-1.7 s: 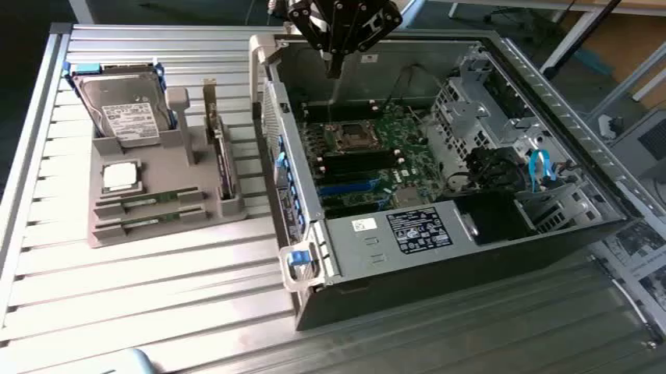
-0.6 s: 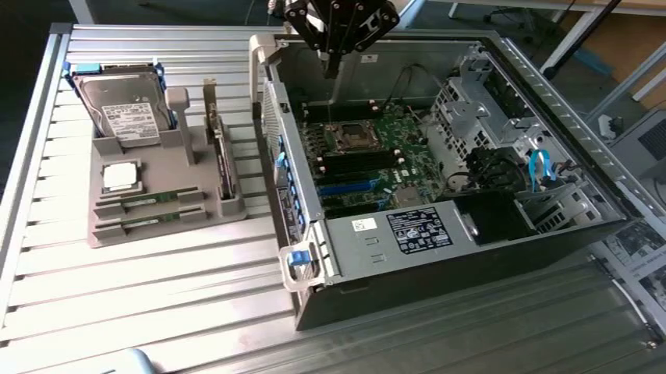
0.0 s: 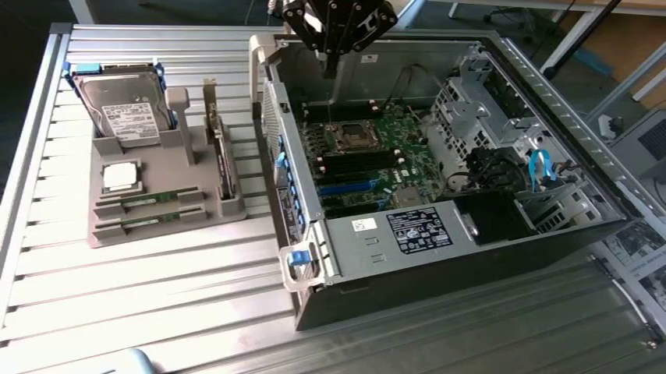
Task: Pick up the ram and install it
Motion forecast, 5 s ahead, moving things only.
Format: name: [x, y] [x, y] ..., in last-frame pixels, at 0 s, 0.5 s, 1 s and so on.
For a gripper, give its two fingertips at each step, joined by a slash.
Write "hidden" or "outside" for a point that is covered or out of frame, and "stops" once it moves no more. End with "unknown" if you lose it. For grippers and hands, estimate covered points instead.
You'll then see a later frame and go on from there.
gripper: [329, 74]/[329, 74] [326, 74]/[326, 74] [323, 75]/[322, 75] [320, 75]/[320, 75] [318, 75]/[318, 75] [316, 75]/[315, 75] [313, 75]/[313, 75] [311, 75]/[311, 75] [308, 75]/[308, 75] [304, 75]/[303, 75] [299, 76]/[299, 76]

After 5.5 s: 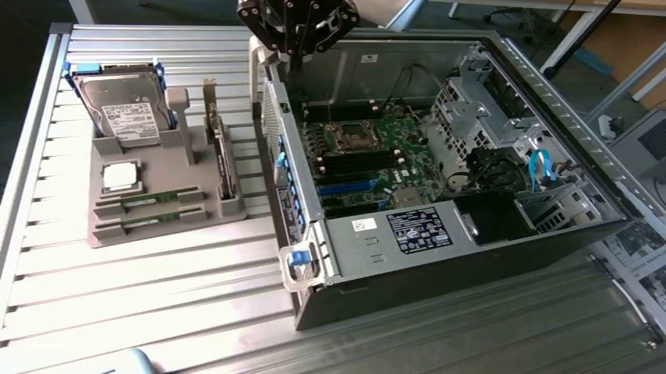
gripper: [295, 76]/[295, 76] [291, 76]/[290, 76] [287, 76]/[286, 76] [283, 76]/[282, 76] [279, 77]/[279, 77] [277, 77]/[276, 77] [274, 77]/[273, 77] [270, 77]/[269, 77] [266, 77]/[266, 77] stops

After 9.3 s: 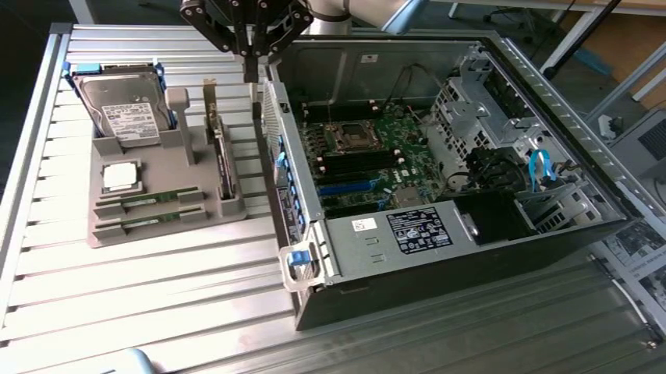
gripper: [253, 78]/[253, 78] [251, 78]/[250, 78] [249, 78]/[249, 78] [247, 79]/[247, 79] [245, 79]/[244, 79] [243, 79]/[243, 79] [241, 79]/[240, 79] [238, 79]/[238, 79] [236, 79]/[235, 79] [233, 79]/[232, 79] [229, 79]/[229, 79]

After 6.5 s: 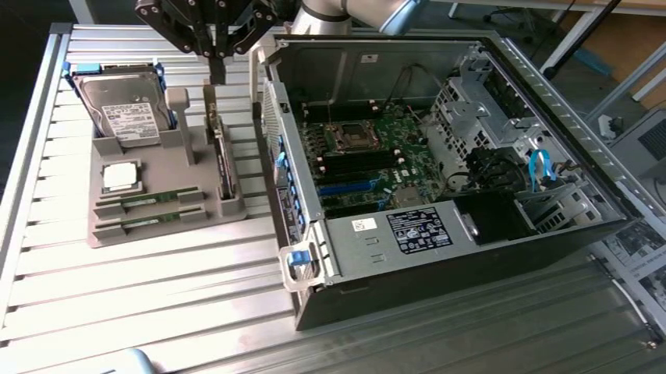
gripper: [221, 80]/[220, 80] [217, 80]/[217, 80] [213, 80]/[213, 80] [210, 80]/[210, 80] [207, 80]/[207, 80] [203, 81]/[203, 81] [200, 81]/[200, 81] [197, 81]/[197, 81] [195, 81]/[194, 81] stops

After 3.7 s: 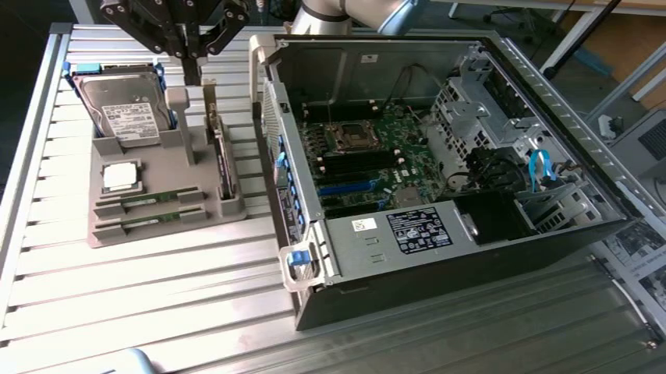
gripper: [196, 81]/[196, 81] [194, 81]/[193, 81] [192, 81]/[191, 81] [190, 81]/[190, 81] [189, 81]/[188, 81] [186, 81]/[185, 81] [182, 81]/[181, 81] [178, 81]/[177, 81] [173, 82]/[173, 82] [169, 82]/[168, 82] [164, 82]/[163, 82]

